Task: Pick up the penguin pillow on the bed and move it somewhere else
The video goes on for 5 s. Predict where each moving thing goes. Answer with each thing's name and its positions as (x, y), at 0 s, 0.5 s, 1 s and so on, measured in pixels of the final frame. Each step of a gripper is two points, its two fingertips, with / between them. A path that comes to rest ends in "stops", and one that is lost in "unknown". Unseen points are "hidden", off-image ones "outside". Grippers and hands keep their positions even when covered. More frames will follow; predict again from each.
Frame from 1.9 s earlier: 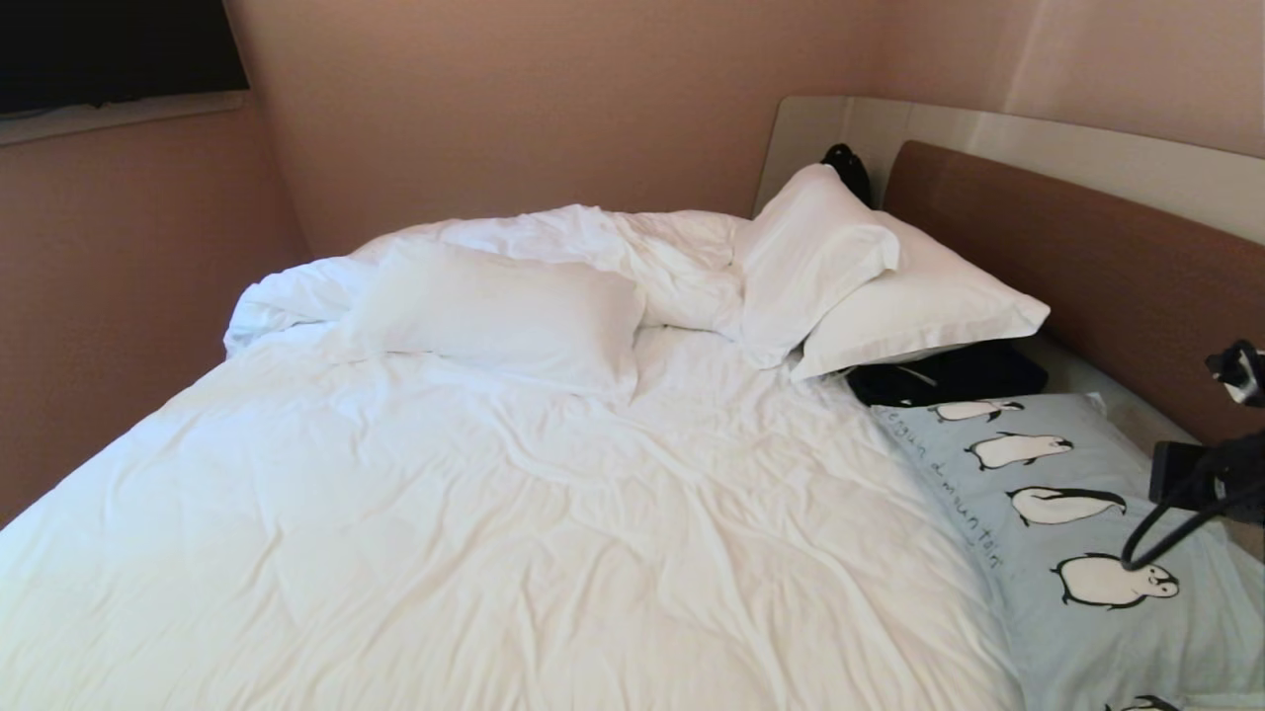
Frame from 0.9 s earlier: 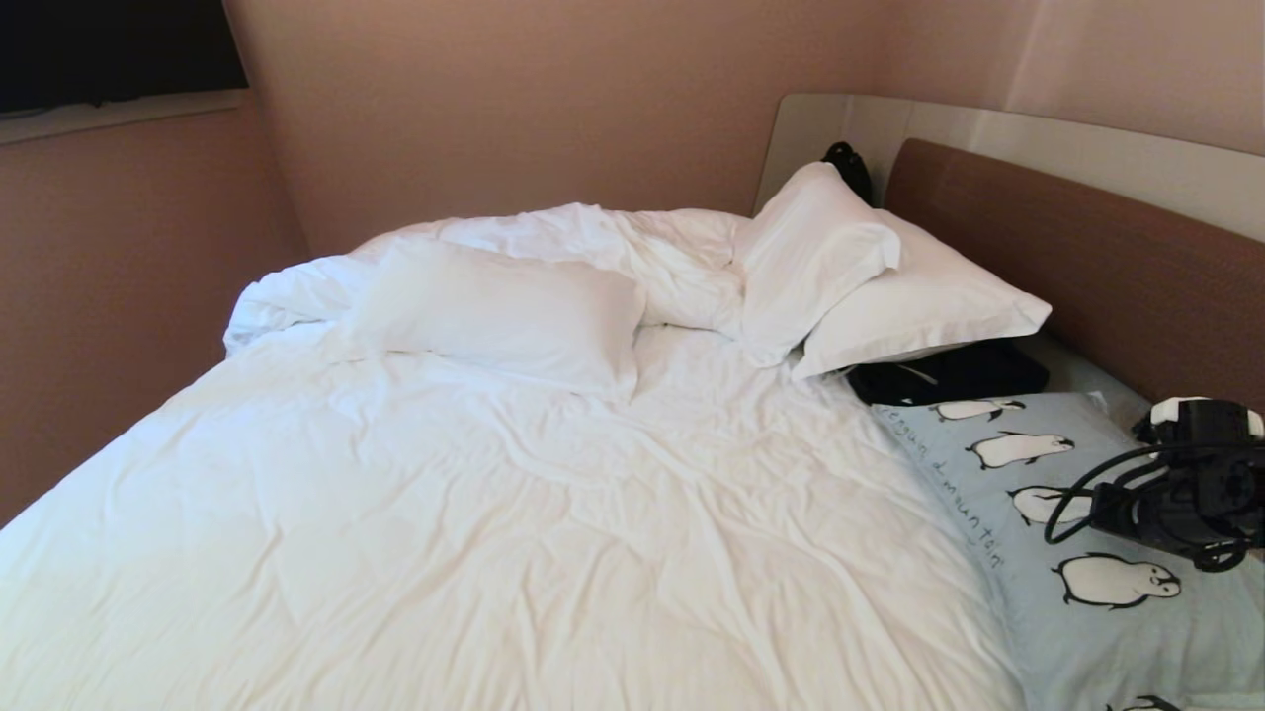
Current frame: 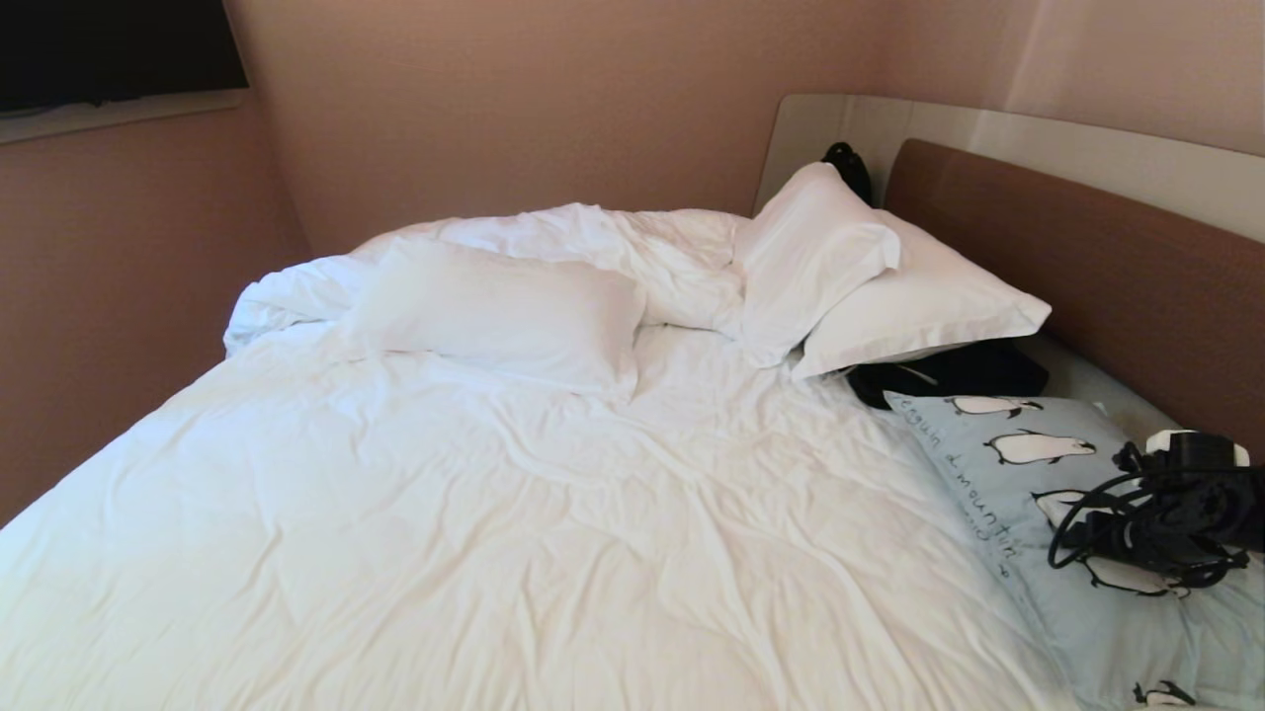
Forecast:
blue penguin-print pillow: (1121, 553) (1123, 555) (1123, 555) (1130, 544) (1147, 525) (1161, 500) (1170, 465) (1176, 445) (1178, 432) (1178, 449) (1169, 460)
robot's right gripper: (1066, 526)/(1150, 545) (1054, 539)/(1138, 557) (1072, 548)/(1121, 558) (1111, 535)/(1112, 535) (1139, 487)/(1140, 487) (1190, 422)/(1191, 422) (1244, 364)/(1245, 364) outside outside outside outside

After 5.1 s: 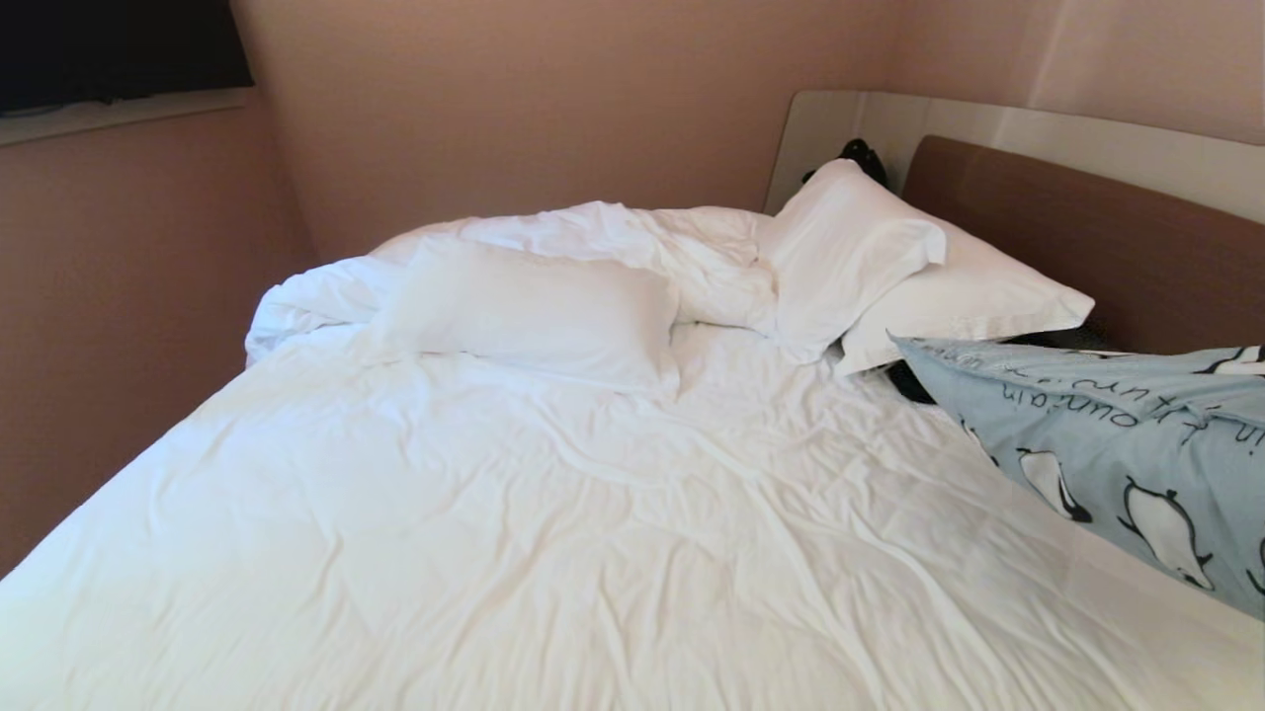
blue penguin-print pillow: (1166, 462) (1163, 449) (1166, 455) (1173, 472) (1190, 489) (1230, 501) (1254, 585) hidden hidden hidden hidden
robot's right gripper: outside outside outside outside outside (1134, 244)/(1135, 244) outside stops

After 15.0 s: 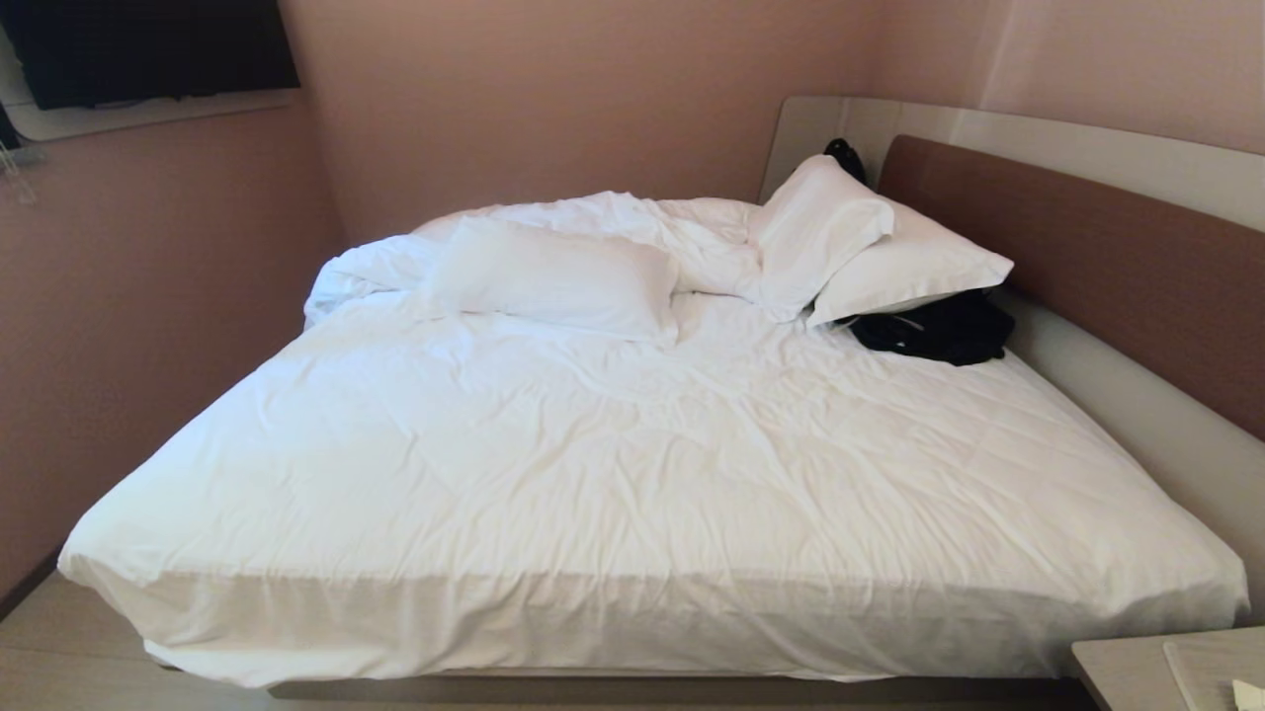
robot's right gripper: outside outside outside (1263, 591)/(1263, 591) outside outside outside (1075, 514)/(1076, 514) outside stops

